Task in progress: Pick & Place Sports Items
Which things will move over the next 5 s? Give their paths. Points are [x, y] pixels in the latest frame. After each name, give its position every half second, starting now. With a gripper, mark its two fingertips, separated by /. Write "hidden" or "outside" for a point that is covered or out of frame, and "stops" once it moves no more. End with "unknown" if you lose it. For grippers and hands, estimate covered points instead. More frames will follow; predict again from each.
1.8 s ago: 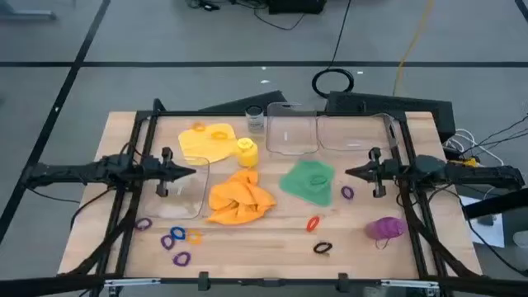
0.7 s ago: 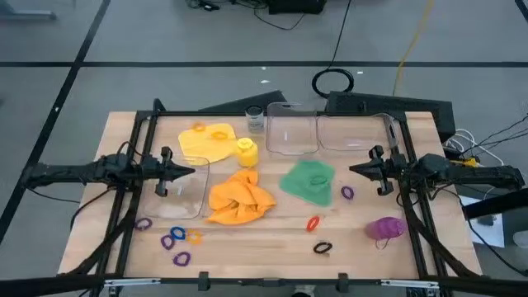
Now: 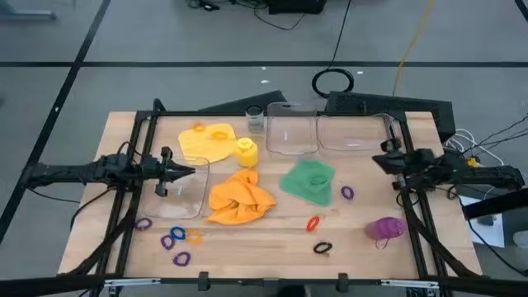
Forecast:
left gripper: [196, 170]/[196, 172] [196, 170]/[196, 172] [196, 170]/[196, 172] [195, 168]/[195, 170] [193, 166]/[193, 168] [190, 164]/[190, 166] [192, 159]/[192, 162] [189, 165]/[188, 169] [227, 185]/[226, 190] [285, 199]/[284, 203] [304, 198]/[303, 202]
right gripper: [372, 157]/[372, 158] [361, 152]/[361, 153] [323, 158]/[323, 160] [319, 188]/[319, 190] [325, 208]/[325, 210] [338, 220]/[338, 223] [344, 207]/[344, 210] [355, 208]/[355, 211] [369, 214]/[371, 218] [384, 215]/[392, 224] [391, 215]/[400, 226]

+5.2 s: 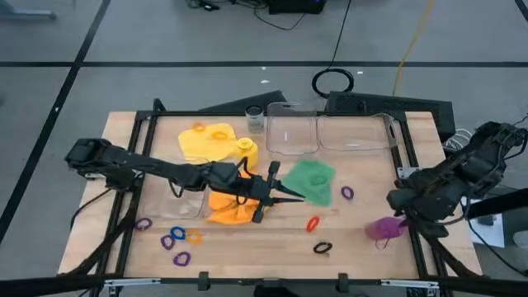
right gripper: [394, 216]/[400, 226] [386, 220]/[397, 237] [380, 225]/[392, 243] [378, 229]/[392, 246] [386, 222]/[397, 239] [389, 220]/[399, 238] [390, 221]/[398, 237] [391, 221]/[398, 236] [393, 220]/[398, 233] [394, 220]/[398, 232] [391, 216]/[396, 229]

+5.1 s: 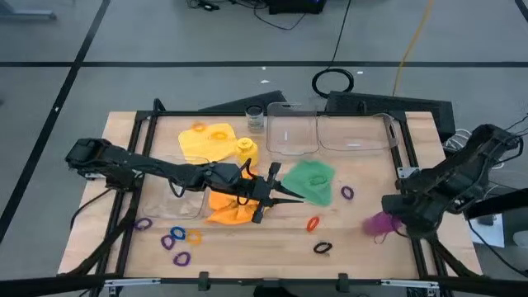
purple water bottle: [383, 223] [368, 211] [351, 182] [339, 148] [341, 118] [349, 124] [347, 131] [342, 131] stops
left gripper: [305, 197]/[304, 201] [305, 197]/[304, 201] [295, 186]/[295, 190] [288, 177]/[288, 181] [288, 174]/[288, 178] stops
right gripper: [390, 215]/[396, 228] [382, 199]/[388, 210] [366, 171]/[372, 181] [351, 139]/[356, 149] [349, 110]/[355, 120] [354, 114]/[361, 123] [349, 121]/[358, 128] [344, 122]/[354, 128] [341, 121]/[352, 127] [338, 120]/[353, 126] [335, 118]/[353, 125]

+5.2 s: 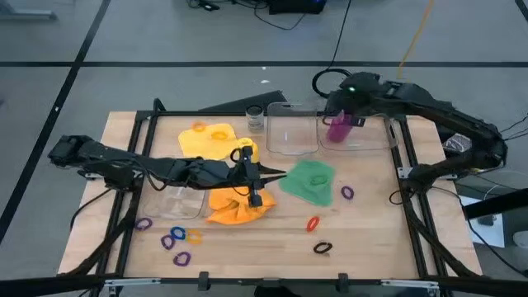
left gripper: [287, 172]/[287, 176] [286, 181]/[286, 185] [285, 190]/[285, 194] [288, 195]/[288, 198] [292, 198]/[292, 202] [296, 201]/[296, 206] [300, 191]/[300, 194] [283, 190]/[283, 193] [272, 201]/[271, 204] [261, 206]/[260, 209] [256, 205]/[255, 210]
right gripper: [333, 118]/[353, 125] [317, 157]/[329, 165] [301, 196]/[306, 206] [304, 204]/[307, 213] [313, 205]/[315, 212] [321, 206]/[323, 211] [335, 201]/[337, 204] [332, 196]/[333, 199] [312, 196]/[312, 199] [309, 199]/[310, 202] [315, 198]/[316, 203]

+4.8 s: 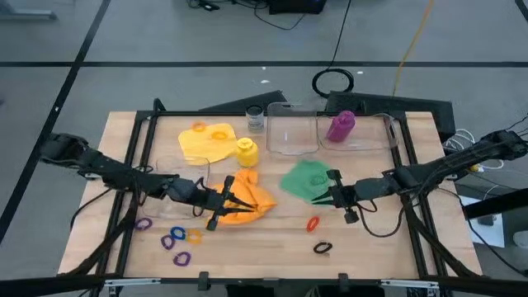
green hair tie: [318, 181] [318, 181] [318, 181] [318, 181] hidden hidden hidden hidden [313, 181] [303, 183] [299, 185]
left gripper: [255, 208]/[254, 211] [258, 202]/[256, 209] [260, 195]/[258, 206] [262, 191]/[258, 205] [262, 193]/[258, 205] [262, 193]/[258, 205] [262, 193]/[258, 205] [262, 193]/[258, 205] [262, 192]/[259, 204] [272, 189]/[270, 200] [290, 183]/[289, 194]
right gripper: [311, 200]/[312, 204] [320, 194]/[322, 202] [329, 187]/[331, 199] [319, 177]/[320, 189] [316, 177]/[317, 188] [317, 179]/[318, 186] [321, 181]/[321, 185] [319, 181]/[319, 185] [313, 179]/[313, 181] [303, 180]/[303, 182] [299, 181]/[299, 184]

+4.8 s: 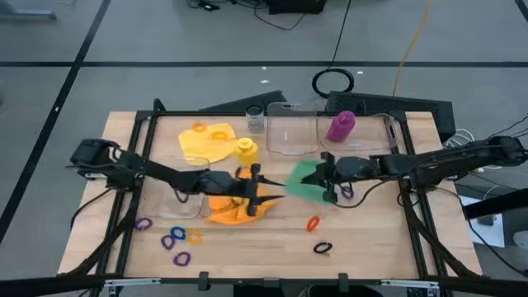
green hair tie: [300, 184] [297, 186] [301, 188] [311, 193] [309, 195] [311, 194] [309, 194] [304, 186] [302, 179] [298, 173] [293, 172]
left gripper: [286, 186]/[285, 196] [295, 179]/[295, 190] [295, 177]/[295, 188] [292, 181]/[291, 191] [291, 181]/[290, 192] [292, 182]/[291, 193] [292, 182]/[291, 193] [291, 181]/[290, 192] [292, 173]/[293, 182] [293, 167]/[295, 175] [294, 167]/[295, 175]
right gripper: [300, 181]/[300, 183] [297, 182]/[297, 185] [301, 185]/[302, 188] [311, 191]/[312, 193] [309, 192]/[310, 195] [311, 191]/[312, 194] [309, 191]/[310, 194] [304, 183]/[304, 186] [302, 176]/[302, 178] [299, 171]/[299, 174] [294, 171]/[294, 173]

